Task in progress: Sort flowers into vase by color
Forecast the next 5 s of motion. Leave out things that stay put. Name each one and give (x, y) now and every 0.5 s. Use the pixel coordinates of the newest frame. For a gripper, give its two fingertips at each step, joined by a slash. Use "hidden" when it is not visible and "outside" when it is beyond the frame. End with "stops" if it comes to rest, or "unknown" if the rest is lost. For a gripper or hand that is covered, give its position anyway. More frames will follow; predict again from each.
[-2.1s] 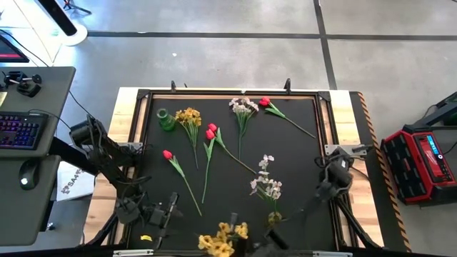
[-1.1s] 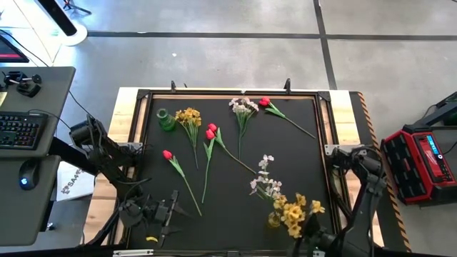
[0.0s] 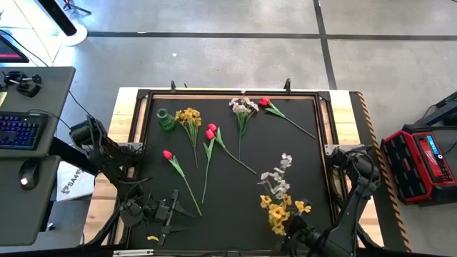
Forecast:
yellow flower bunch: (281, 213) (272, 211) (266, 211) stops
pale pink flower bunch: (277, 184) (272, 183) (284, 186) stops
left gripper: (195, 217)/(188, 229) (195, 217)/(188, 229) (195, 217)/(188, 229) (194, 209)/(188, 223) (193, 200)/(189, 216) (191, 192)/(190, 209) (181, 190)/(175, 204) (176, 182)/(170, 197) (178, 174)/(172, 190) (182, 173)/(175, 187) (183, 176)/(177, 185)
right gripper: (283, 219)/(281, 222) (278, 215)/(274, 221) (279, 211)/(268, 225) (263, 222)/(256, 235) (248, 234)/(243, 246) (232, 246)/(230, 256) (217, 239)/(217, 255) (223, 243)/(222, 256) (229, 247)/(229, 256) stops

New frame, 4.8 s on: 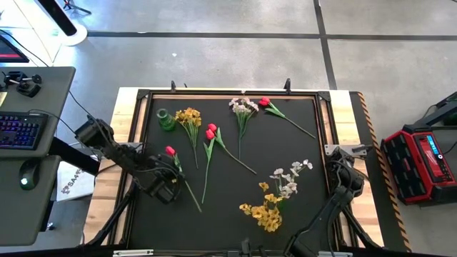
red tulip: (184, 176) (181, 176) (179, 177) (177, 177) (177, 175) (180, 174) (176, 153) (169, 123) (162, 97) (157, 94) (151, 90)
left gripper: (183, 175)/(176, 187) (182, 176)/(178, 183) (180, 175)/(178, 179) (179, 178)/(176, 181) (177, 178)/(175, 181) (184, 173)/(183, 175) (182, 151)/(182, 154) (174, 121)/(175, 124) (166, 96)/(168, 98) (159, 92)/(161, 94) (152, 88)/(155, 89)
right gripper: (228, 247)/(228, 256) (228, 247)/(228, 256) (228, 247)/(228, 256) (229, 247)/(228, 256) (230, 247)/(229, 256) outside (216, 155)/(214, 173) (215, 150)/(216, 166) (214, 147)/(217, 161) (215, 158)/(220, 171) (216, 169)/(222, 182)

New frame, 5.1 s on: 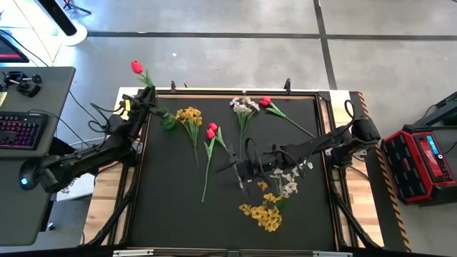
red tulip: (150, 89) (152, 94) (146, 88) (150, 91) (152, 94) (153, 97) (158, 94) stops
left gripper: (151, 87)/(154, 89) (153, 87)/(156, 89) (146, 79)/(149, 81) (152, 85)/(155, 86) (156, 89)/(159, 90) (157, 92)/(160, 95) (154, 92)/(164, 106) (166, 111)/(175, 128) (182, 136)/(187, 151) (198, 154)/(201, 170) (209, 156)/(208, 171)

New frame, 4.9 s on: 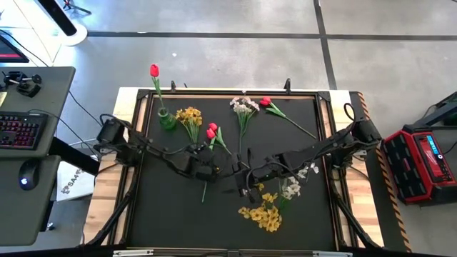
red tulip: (208, 161) (208, 161) (207, 160) (205, 156) (201, 143) (188, 116) (164, 98) (148, 87) (146, 86) (152, 92) (155, 95)
red tulip: (228, 148) (228, 148) (230, 150) (243, 157) (248, 160) stops
left gripper: (209, 155)/(208, 171) (210, 161)/(207, 169) (207, 163)/(206, 165) (202, 158)/(202, 161) (199, 146)/(200, 149) (187, 121)/(188, 124) (165, 100)/(168, 102) (149, 91)/(152, 93) (148, 90)/(151, 91) (149, 91)/(152, 93) (150, 93)/(153, 95)

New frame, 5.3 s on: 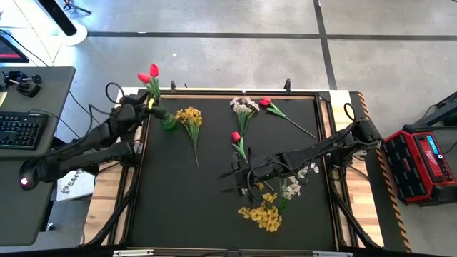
pale pink flower bunch: (290, 188) (290, 188) (290, 188) (288, 186) (290, 188) (291, 190) (292, 198) (296, 204) (298, 193) stops
left gripper: (151, 94)/(154, 96) (149, 94)/(161, 104) (156, 99)/(171, 107) (185, 136)/(189, 144) (189, 141)/(192, 152) (193, 147)/(195, 161) (196, 150)/(197, 166) (197, 150)/(198, 166) (197, 150)/(198, 166) (196, 148)/(199, 163) (196, 146)/(199, 161)
right gripper: (218, 178)/(221, 191) (218, 178)/(221, 191) (217, 173)/(220, 187) (215, 161)/(216, 175) (243, 170)/(244, 185) (271, 179)/(272, 195) (290, 190)/(292, 208) (285, 210)/(285, 227) (263, 230)/(261, 246) (275, 233)/(269, 245) (292, 228)/(281, 239)

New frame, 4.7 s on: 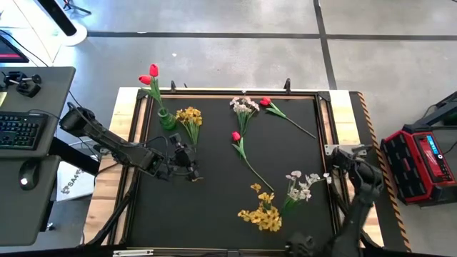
yellow flower bunch: (264, 213) (264, 213) (264, 213) (264, 213) (262, 213) (267, 210) (279, 199) (273, 177) (258, 161) (260, 157) (261, 161)
pale pink flower bunch: (298, 193) (298, 193) (298, 193) (298, 193) (298, 196) (305, 195) (317, 188) (314, 171) (298, 152) (295, 143) (273, 131)
yellow glass vase: (274, 220) (274, 220) (274, 220) (274, 220) (273, 220) (277, 217) (284, 207) (280, 189) (271, 175) stops
right gripper: (287, 236)/(279, 245) (295, 223)/(282, 235) (289, 218)/(275, 232) (283, 214)/(271, 229) (278, 214)/(270, 225) (282, 211)/(274, 222) (289, 202)/(281, 212) (285, 184)/(276, 195) (276, 171)/(266, 183) (273, 168)/(264, 181) (274, 163)/(264, 183)

